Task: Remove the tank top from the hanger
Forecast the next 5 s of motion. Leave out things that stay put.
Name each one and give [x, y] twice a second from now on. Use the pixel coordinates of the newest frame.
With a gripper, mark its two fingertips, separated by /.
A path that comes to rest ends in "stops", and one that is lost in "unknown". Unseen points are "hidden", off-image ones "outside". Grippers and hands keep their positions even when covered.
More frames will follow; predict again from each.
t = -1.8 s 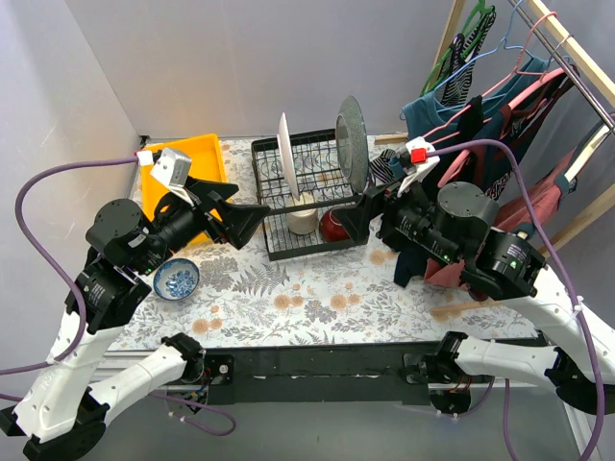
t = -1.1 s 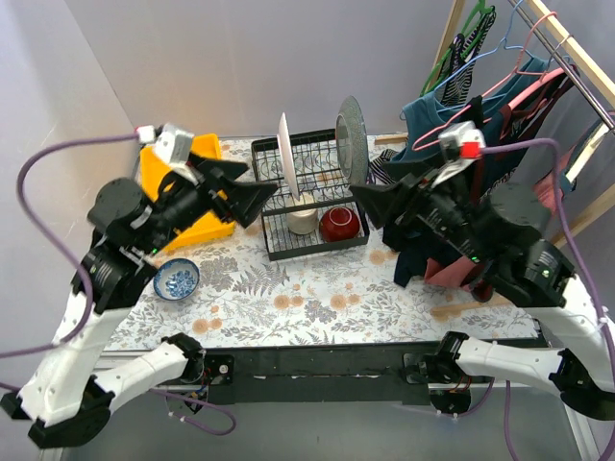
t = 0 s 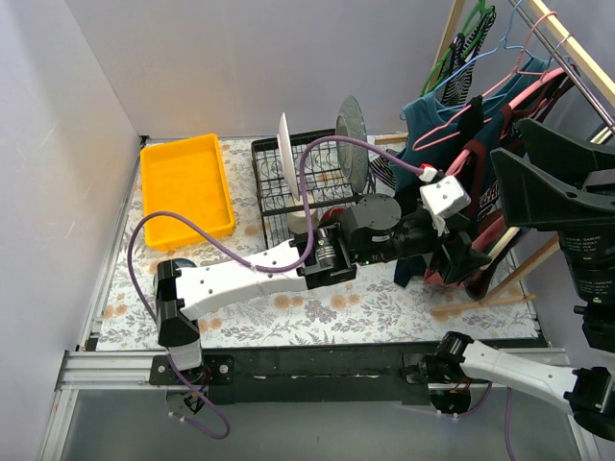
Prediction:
red tank top: [504, 226] [504, 226] [504, 222] [501, 216] [496, 214] [489, 211] [478, 210] [464, 209] [451, 215] [432, 218] [412, 220]
cream hanger: [557, 187] [556, 186] [553, 182] [548, 174] [540, 170] [530, 165] [517, 162] [491, 160] [464, 168] [435, 174] [404, 178]
navy basketball jersey: [471, 187] [471, 187] [470, 187] [469, 185] [466, 183] [463, 181] [460, 179] [456, 177] [456, 177] [460, 175] [465, 174]
thick pink hanger: [509, 120] [509, 120] [509, 120] [509, 120] [507, 118] [503, 115] [501, 114] [498, 110] [497, 107] [498, 103] [499, 100]
robot's left gripper: [471, 223]/[491, 255] [485, 224]/[508, 263] [498, 225]/[516, 250] [493, 219]/[495, 221] [486, 219]/[488, 221] [474, 214]/[475, 216] [458, 215]/[460, 216] [431, 219]/[432, 220] [404, 228]/[405, 230] [372, 230]/[373, 232] [332, 231]/[334, 232]
robot's right gripper: [494, 145]/[519, 116] [486, 152]/[511, 124] [499, 154]/[523, 126] [504, 160]/[527, 132] [497, 161]/[520, 132] [493, 163]/[516, 132] [485, 157]/[507, 130] [476, 152]/[500, 130] [461, 149]/[487, 131] [435, 154]/[462, 135] [412, 146]/[436, 131]

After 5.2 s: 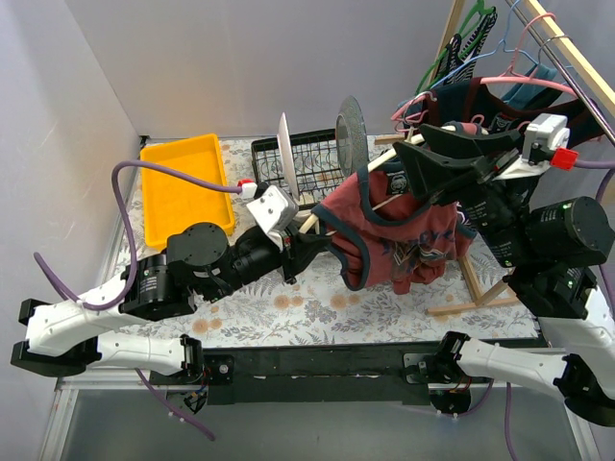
red tank top: [402, 221] [402, 228] [396, 227] [381, 224] [383, 226] [387, 230] [384, 233] [370, 238] [335, 243] [298, 244] [310, 237]
cream hanger: [389, 181] [398, 188] [392, 190] [386, 179] [394, 177] [405, 180] [411, 185] [414, 187] [415, 183] [417, 178] [428, 187]
robot's left gripper: [331, 232]/[333, 234] [337, 240]/[338, 242] [318, 222]/[340, 252] [290, 223]/[313, 257] [308, 232]/[331, 263] [328, 224]/[347, 251] [336, 234]/[336, 234] [291, 225]/[291, 225] [227, 199]/[227, 199] [159, 180]/[159, 180] [173, 161]/[173, 161]
robot's right gripper: [393, 139]/[417, 124] [401, 129]/[407, 126] [399, 130]/[400, 129] [394, 114]/[395, 114] [403, 110]/[404, 109] [426, 111]/[427, 111] [433, 119]/[434, 118] [448, 123]/[448, 123] [444, 122]/[445, 121] [438, 120]/[439, 119] [466, 127]/[467, 127]

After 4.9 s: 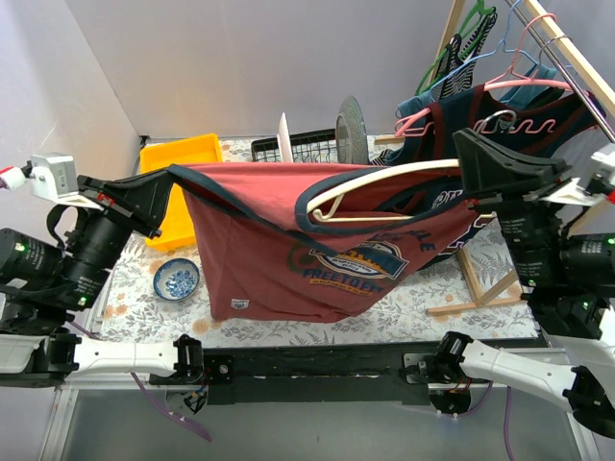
red tank top: [309, 238] [312, 232] [309, 228] [307, 227] [317, 239] [324, 283] [282, 247] [204, 201] [234, 204] [227, 194] [204, 179]
cream hanger: [428, 188] [428, 183] [424, 177] [424, 176] [400, 177] [376, 179] [405, 188] [396, 198] [405, 215] [410, 220] [412, 221]
robot's left gripper: [174, 166]/[174, 166] [173, 160]/[173, 160] [166, 153]/[166, 153] [153, 151]/[153, 151] [224, 164]/[224, 164] [302, 210]/[302, 210] [252, 149]/[252, 149] [167, 54]/[167, 54] [191, 35]/[191, 35] [55, 6]/[55, 6] [119, 42]/[119, 42]
robot's right gripper: [458, 128]/[459, 127] [463, 123]/[464, 123] [473, 116]/[474, 116] [478, 115]/[479, 115] [449, 110]/[450, 110] [417, 109]/[417, 109] [440, 111]/[440, 111] [436, 123]/[436, 123] [440, 140]/[440, 140] [470, 149]/[470, 149] [459, 153]/[460, 153]

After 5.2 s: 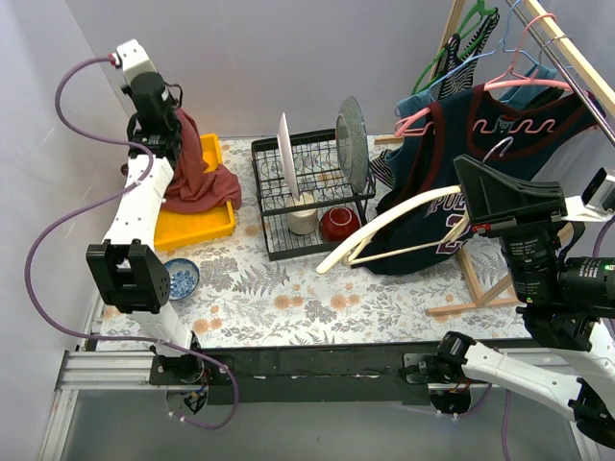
red tank top: [195, 173] [195, 176] [197, 179] [200, 180] [193, 172] [179, 154] [189, 179] [184, 179] [183, 182] [187, 189] [188, 191]
cream hanger: [413, 221] [410, 225] [407, 229] [404, 232] [407, 230] [414, 230] [418, 231] [421, 232] [425, 233] [429, 233] [410, 237]
robot's left gripper: [149, 87]/[149, 87] [142, 157]/[159, 141] [159, 179]/[177, 154] [176, 201]/[191, 178] [180, 186]/[180, 186] [164, 128]/[164, 128] [165, 178]/[165, 178] [145, 165]/[145, 164] [199, 178]/[199, 177] [178, 205]/[195, 194] [147, 136]/[174, 114]
robot's right gripper: [457, 154]/[457, 154] [459, 157]/[459, 157] [447, 163]/[447, 163] [446, 169]/[446, 169] [444, 169]/[444, 168] [458, 171]/[458, 171] [460, 172]/[461, 172] [466, 173]/[467, 172] [470, 173]/[470, 173] [479, 175]/[479, 175] [454, 174]/[455, 174]

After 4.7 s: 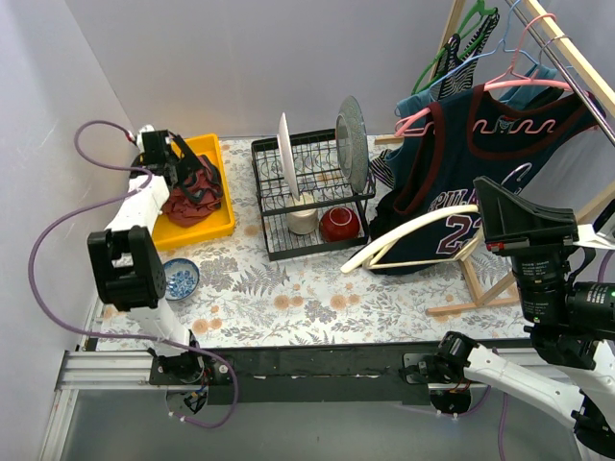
cream hanger: [430, 233] [396, 239] [374, 242] [359, 232] [361, 216] [368, 199] [393, 187] [456, 169] [507, 140] [536, 132] [538, 138]
robot's left gripper: [169, 184]/[194, 165] [173, 117]/[200, 106] [253, 183]/[257, 202] [272, 219]/[271, 240] [281, 226]/[281, 228] [278, 219]/[278, 220] [295, 201]/[295, 203] [363, 182]/[364, 184] [400, 151]/[401, 153] [436, 150]/[436, 151] [445, 158]/[446, 159]
robot's right gripper: [477, 175]/[477, 175] [422, 179]/[422, 179] [376, 188]/[377, 187] [361, 182]/[362, 182] [366, 172]/[366, 172] [372, 171]/[393, 162] [449, 127]/[479, 99] [483, 117]/[506, 79] [494, 118]/[510, 79] [479, 127]/[491, 90] [381, 127]/[411, 92]

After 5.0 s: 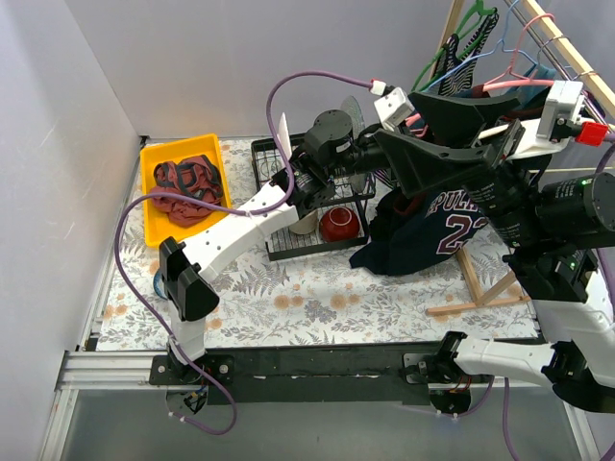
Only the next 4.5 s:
cream hanger: [538, 138] [529, 138] [521, 135] [515, 134] stops
robot's left gripper: [445, 158]/[446, 159] [438, 154]/[452, 177] [429, 123]/[448, 148] [402, 81]/[421, 96] [410, 107]/[422, 116] [408, 103]/[422, 113] [411, 95]/[424, 107] [425, 115]/[436, 127] [427, 120]/[435, 128] [438, 130]/[439, 132]
robot's right gripper: [380, 128]/[410, 93] [439, 134]/[463, 91] [456, 154]/[477, 107] [470, 169]/[487, 122] [478, 175]/[494, 127] [473, 175]/[489, 128] [470, 176]/[486, 129] [476, 179]/[490, 132] stops

